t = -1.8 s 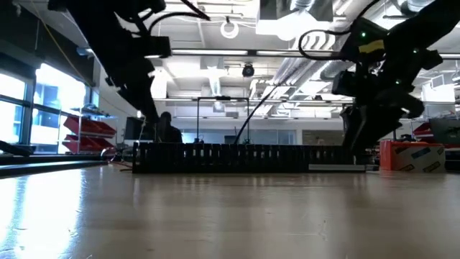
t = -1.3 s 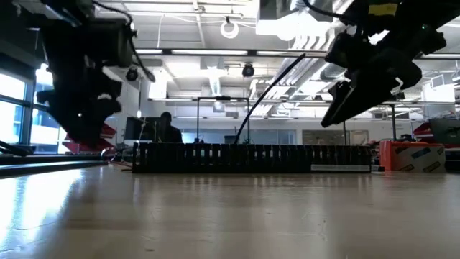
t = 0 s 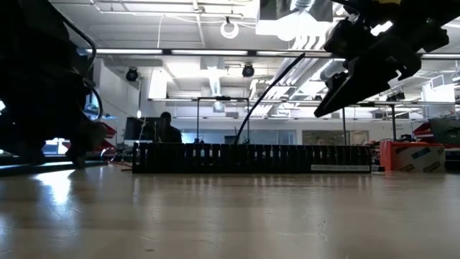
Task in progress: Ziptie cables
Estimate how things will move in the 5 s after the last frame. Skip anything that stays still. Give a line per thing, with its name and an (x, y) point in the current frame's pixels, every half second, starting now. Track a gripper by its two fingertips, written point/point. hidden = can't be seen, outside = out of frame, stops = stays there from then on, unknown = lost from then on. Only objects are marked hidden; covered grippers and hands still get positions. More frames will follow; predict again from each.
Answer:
black slotted cable raceway: (252, 158) (252, 158) (252, 158) (252, 158) (252, 158) (252, 158) (252, 158) (267, 158) (289, 158) stops
long black raceway cover: (45, 168) (45, 169) (48, 169) (49, 170) (52, 172) (54, 172) (56, 173) (78, 170) (92, 169) stops
black zip tie: (257, 104) (257, 104) (257, 104) (258, 103) (259, 101) (259, 102) (259, 103) (270, 104) (293, 107) (304, 108) (305, 107)
bundle of cables: (251, 165) (251, 165) (251, 165) (251, 165) (251, 165) (251, 165) (251, 165) (266, 165) (286, 165) stops
robot's left gripper: (44, 165)/(79, 169) (63, 168)/(92, 168) (85, 168)/(111, 168) (102, 171)/(120, 171) (136, 151)/(146, 150) (151, 140)/(156, 139) (128, 160)/(144, 161) (163, 163)/(173, 167) (176, 122)/(182, 123) (106, 140)/(113, 135) (101, 161)/(109, 161)
robot's right gripper: (326, 110)/(317, 114) (323, 106)/(313, 111) (322, 105)/(313, 109) (323, 105)/(313, 110) (324, 106)/(314, 110) (319, 100)/(310, 105) (315, 94)/(306, 100) (313, 92)/(305, 98) (317, 97)/(308, 103) (315, 95)/(306, 101) (312, 92)/(304, 98)

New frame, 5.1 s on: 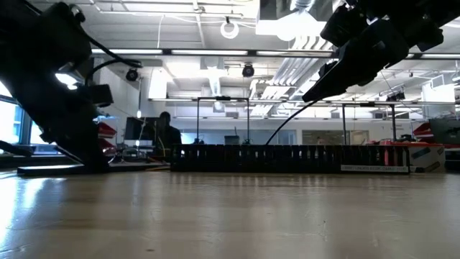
black slotted cable raceway: (290, 158) (290, 158) (290, 158) (291, 158) (295, 159) (296, 159) (296, 159) (296, 159) (296, 159) (242, 160) (199, 162)
long black raceway cover: (92, 169) (102, 161) (113, 152) (122, 148) (129, 160) (132, 165) (155, 165) stops
black zip tie: (305, 107) (304, 106) (303, 105) (305, 104) (322, 103) (328, 103) (328, 103) (326, 108) (318, 108) (267, 98) (199, 82)
bundle of cables: (287, 165) (287, 165) (287, 165) (288, 165) (292, 165) (293, 165) (293, 165) (293, 165) (294, 165) (247, 168) (209, 170)
robot's left gripper: (100, 167)/(108, 170) (99, 179)/(107, 182) (99, 159)/(107, 162) (125, 140)/(132, 140) (161, 119)/(161, 119) (157, 147)/(164, 150) (169, 171)/(175, 172) (180, 171)/(182, 172) (188, 139)/(191, 137) (184, 95)/(187, 88) (169, 95)/(171, 89)
robot's right gripper: (312, 92)/(304, 98) (312, 92)/(304, 99) (313, 92)/(305, 98) (311, 88)/(303, 95) (310, 50)/(301, 59) (310, 40)/(299, 51) (311, 43)/(300, 54) (301, 96)/(293, 102) (297, 157)/(293, 156) (260, 149)/(260, 149) (178, 124)/(178, 128)

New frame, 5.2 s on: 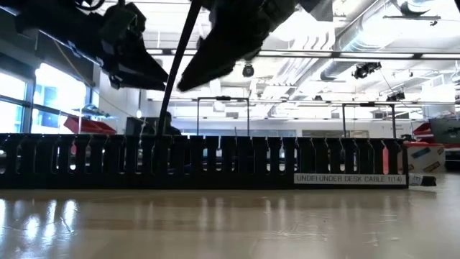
long black raceway cover: (157, 167) (157, 167) (157, 167) (157, 167) (160, 167) (162, 167) (171, 167) (182, 167) (184, 167) (188, 167) (194, 166)
robot's right gripper: (188, 81)/(183, 90) (219, 135)/(219, 136) (245, 160)/(242, 160) (274, 161)/(267, 165) (247, 158)/(241, 158) (251, 176)/(244, 173) (246, 165)/(241, 168) (238, 134)/(231, 141) (237, 151)/(231, 149) (244, 173)/(237, 170) (254, 192)/(247, 188)

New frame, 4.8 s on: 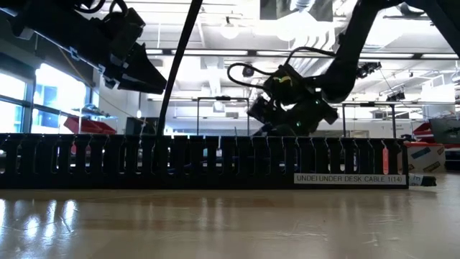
long black raceway cover: (190, 167) (200, 165) (208, 156) (210, 123) (189, 88) (174, 92) (172, 108) (174, 113) (176, 118) (177, 122) (178, 126)
robot's left gripper: (164, 90)/(170, 86) (164, 90)/(170, 85) (170, 67)/(174, 61) (162, 35)/(165, 24) (140, 3)/(140, 3) (71, 11)/(71, 11) (44, 64)/(44, 64) (33, 79)/(33, 79) (28, 115)/(28, 115) (40, 86)/(40, 86) (32, 101)/(32, 101)
robot's right gripper: (252, 187)/(243, 183) (254, 189)/(250, 187) (268, 162)/(265, 162) (278, 131)/(273, 136) (280, 86)/(270, 98) (280, 96)/(269, 107) (280, 104)/(270, 114) (284, 109)/(273, 119) (286, 111)/(275, 121) (284, 111)/(273, 120) (286, 126)/(275, 133)

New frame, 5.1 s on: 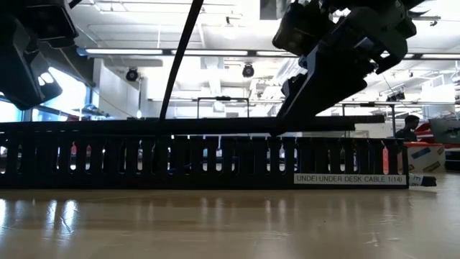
long black raceway cover: (178, 127) (182, 130) stops
black zip tie: (173, 75) (180, 94) (176, 85) (172, 72) (176, 72) (176, 87) (173, 161) (195, 190) (233, 190) (272, 190) (245, 194)
robot's left gripper: (32, 101)/(32, 101) (23, 140)/(23, 140) (33, 153)/(33, 153) (105, 96)/(105, 96) (158, 95)/(158, 95) (192, 89)/(178, 73) (185, 134)/(175, 127) (182, 122)/(172, 121) (180, 153)/(165, 161) (173, 164)/(167, 170) (167, 169)/(150, 174)
robot's right gripper: (286, 124)/(275, 131) (291, 126)/(278, 133) (296, 134)/(284, 140) (295, 137)/(283, 142) (296, 132)/(284, 138) (295, 131)/(283, 137) stops

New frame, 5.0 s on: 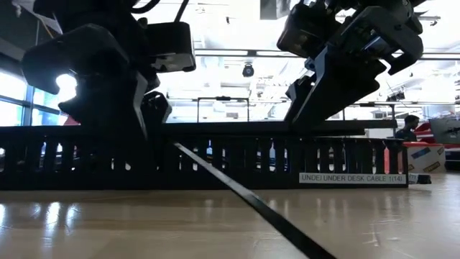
black slotted cable raceway: (192, 163) (192, 162) (194, 162) (196, 162) (198, 162) (199, 162) (200, 163) (197, 163) (193, 163) (204, 162) (234, 160)
long black raceway cover: (184, 131) (184, 134) (186, 135) (188, 136) (190, 137) (195, 139) (198, 140) (196, 140) (193, 139) (204, 140) (234, 143)
black zip tie: (245, 194) (239, 196) (248, 200) (256, 204) (264, 208) (280, 206) (295, 204) (301, 201) (308, 197) (315, 191) (308, 182)
bundle of cables: (202, 170) (201, 169) (202, 169) (203, 169) (205, 169) (207, 169) (208, 170) (205, 170) (200, 170) (207, 169) (232, 166)
robot's left gripper: (167, 169)/(150, 174) (185, 101)/(168, 81) (186, 126)/(183, 123) (182, 154)/(182, 154) (250, 127)/(250, 127) (256, 160)/(256, 160) (256, 160)/(256, 160) (255, 115)/(255, 115) (100, 99)/(100, 99) (50, 146)/(49, 146) (137, 151)/(137, 151)
robot's right gripper: (294, 129)/(282, 135) (293, 131)/(282, 137) (294, 131)/(282, 137) (299, 135)/(287, 141) (296, 135)/(285, 140) (306, 123)/(285, 132) (334, 94)/(313, 111) (343, 152)/(343, 152) (336, 154)/(336, 154) stops

